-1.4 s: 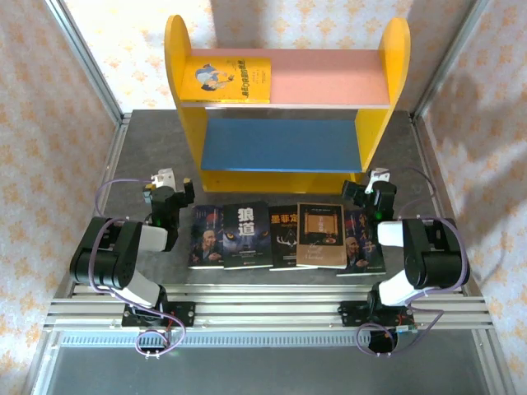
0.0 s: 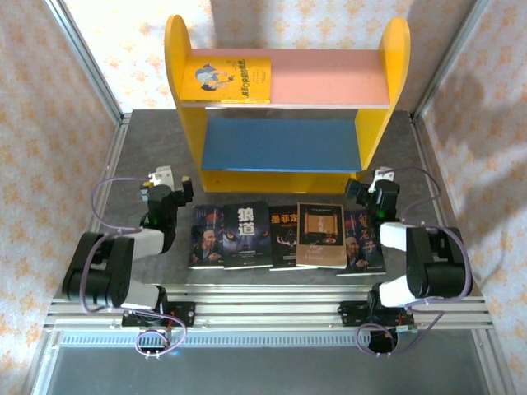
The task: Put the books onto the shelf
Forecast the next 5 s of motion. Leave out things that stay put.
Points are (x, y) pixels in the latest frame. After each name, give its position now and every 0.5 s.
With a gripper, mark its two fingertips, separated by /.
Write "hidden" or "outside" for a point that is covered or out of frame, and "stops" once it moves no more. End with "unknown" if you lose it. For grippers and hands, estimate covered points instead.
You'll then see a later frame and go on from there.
dark book with wolf cover: (247, 235) (247, 235) (247, 235) (246, 236) (244, 236) (242, 236) (243, 235) (246, 232) (248, 230) (238, 194) (243, 135)
robot's left gripper: (153, 182)/(182, 178) (131, 170)/(164, 158) (154, 200)/(182, 189) (185, 226)/(214, 220) (207, 236)/(233, 231) (216, 239)/(242, 234) (224, 235)/(248, 230) (232, 230)/(249, 227) (238, 226)/(241, 226) (232, 197)/(236, 197) (213, 148)/(217, 149)
robot's right gripper: (355, 180)/(382, 186) (353, 159)/(383, 165) (307, 200)/(331, 201) (263, 225)/(282, 223) (261, 231)/(275, 230) (258, 230)/(263, 230) (259, 231)/(263, 230) (258, 231)/(264, 230) (254, 230)/(265, 230) (261, 212)/(277, 211) (276, 179)/(298, 177)

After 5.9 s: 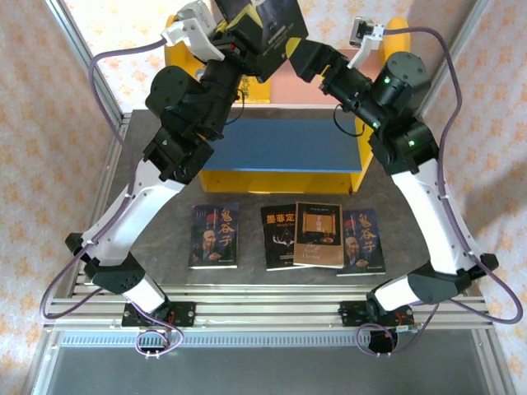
dark book with wolf cover: (260, 23) (257, 14) (251, 14) (253, 19) (258, 50) (262, 79) (259, 87) (258, 83) (248, 66) (244, 56) (246, 60)
robot's left gripper: (243, 8)/(247, 7) outside (235, 9)/(239, 7) (217, 43)/(235, 34) (140, 74)/(170, 66) (192, 91)/(216, 89) (210, 96)/(223, 95) (213, 89)/(214, 89) (207, 76)/(208, 75) (205, 65)/(205, 64) (194, 74)/(205, 72)
robot's right gripper: (289, 44)/(309, 52) (279, 17)/(285, 32) (275, 15)/(274, 20) (278, 23)/(278, 25) (286, 54)/(287, 55) (290, 83)/(291, 83) (286, 86)/(287, 86) (285, 83)/(287, 83) (282, 86)/(288, 88) (285, 83)/(291, 85) (286, 79)/(287, 79)

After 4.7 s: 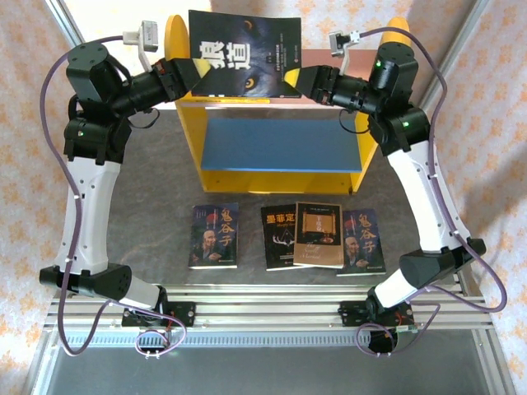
dark book with wolf cover: (245, 55) (247, 63) (237, 61) (228, 64) (226, 63) (226, 65) (226, 68) (226, 71) stops
robot's left gripper: (205, 65)/(205, 65) (170, 79)/(188, 76) (152, 90)/(174, 84) (181, 89)/(204, 86) (198, 86)/(222, 85) (200, 83)/(225, 83) (204, 84)/(228, 84) (205, 84)/(230, 84) (209, 82)/(235, 83) (211, 86)/(237, 87) (210, 87)/(236, 88)
robot's right gripper: (287, 78)/(288, 78) (285, 80)/(286, 81) (273, 76)/(274, 77) (260, 76)/(262, 77) (258, 76)/(260, 76) (257, 72)/(261, 73) (258, 75)/(261, 76) (256, 76)/(263, 79) (263, 72)/(276, 76) (262, 77)/(273, 79) (261, 80)/(270, 82)

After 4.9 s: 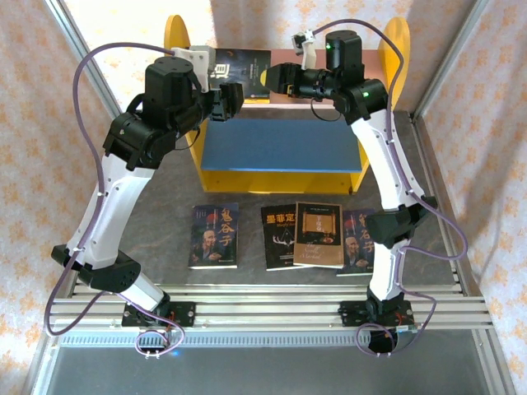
brown book with scroll cover: (319, 235) (319, 235) (319, 235) (319, 235) (319, 235) (319, 235) (319, 235) (319, 235) (317, 235) (313, 234) (304, 234)
robot's left gripper: (210, 87)/(236, 88) (209, 87)/(235, 88) (203, 86)/(230, 87) (159, 110)/(189, 110) (162, 181)/(186, 179) (178, 211)/(198, 206) (212, 211)/(230, 207) (253, 220)/(270, 218) (265, 221)/(281, 219) stops
robot's right gripper: (261, 80)/(270, 81) (262, 82)/(270, 83) (262, 81)/(272, 82) (278, 89)/(290, 89) (290, 166)/(303, 165) (293, 201)/(306, 201) (323, 207)/(339, 212) (328, 215)/(347, 221) (328, 223)/(345, 230) (321, 226)/(336, 232) (304, 225)/(317, 230)

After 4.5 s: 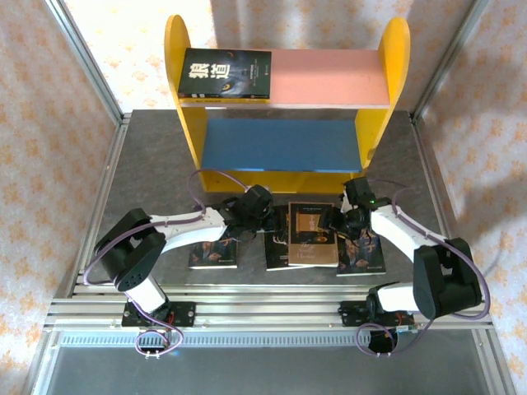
brown book with scroll cover: (313, 234) (304, 234) (296, 234) (289, 235) (286, 233) (283, 230) (287, 229) (288, 227) (285, 220) (282, 212) (278, 166)
robot's left gripper: (268, 221)/(283, 220) (268, 222)/(283, 221) (266, 224)/(282, 222) (265, 225)/(281, 223) (263, 226)/(279, 225) (267, 226)/(283, 225) (276, 226)/(283, 225) (280, 224)/(283, 224) (281, 221)/(284, 221) (278, 210)/(282, 211) (275, 194)/(279, 195)
robot's right gripper: (321, 226)/(335, 232) (304, 225)/(317, 230) (308, 227)/(322, 233) (301, 231)/(310, 234) (304, 231)/(306, 232) (300, 228)/(301, 229) (296, 226)/(303, 228) (299, 225)/(311, 228) (312, 220)/(326, 224) (320, 213)/(335, 218) (325, 206)/(340, 211)

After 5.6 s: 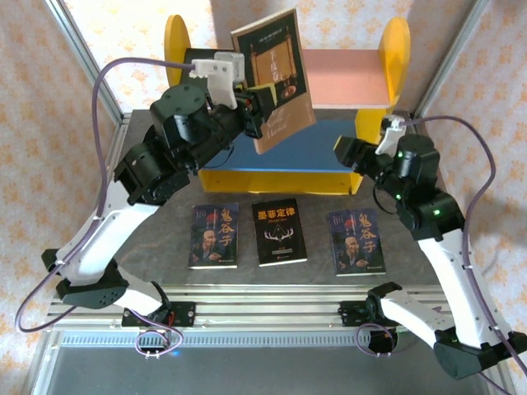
brown book with scroll cover: (274, 80) (260, 37) (249, 20) (250, 21) (251, 21) (250, 18) (244, 30) (273, 46) (275, 77) (272, 78) (269, 77)
robot's left gripper: (264, 85)/(270, 86) (245, 32)/(250, 32) (238, 21)/(242, 19) (243, 24)/(247, 22) (245, 24)/(248, 22) (242, 20)/(245, 18) (241, 42)/(255, 35) (197, 56)/(214, 46) (217, 77)/(233, 71) (219, 86)/(236, 84) (222, 89)/(231, 89)
robot's right gripper: (340, 140)/(358, 144) (329, 91)/(347, 95) (307, 62)/(318, 72) (284, 56)/(292, 65) (280, 52)/(285, 59) (283, 49)/(284, 50) (281, 57)/(282, 58) (305, 68)/(306, 68) (310, 91)/(311, 91) stops

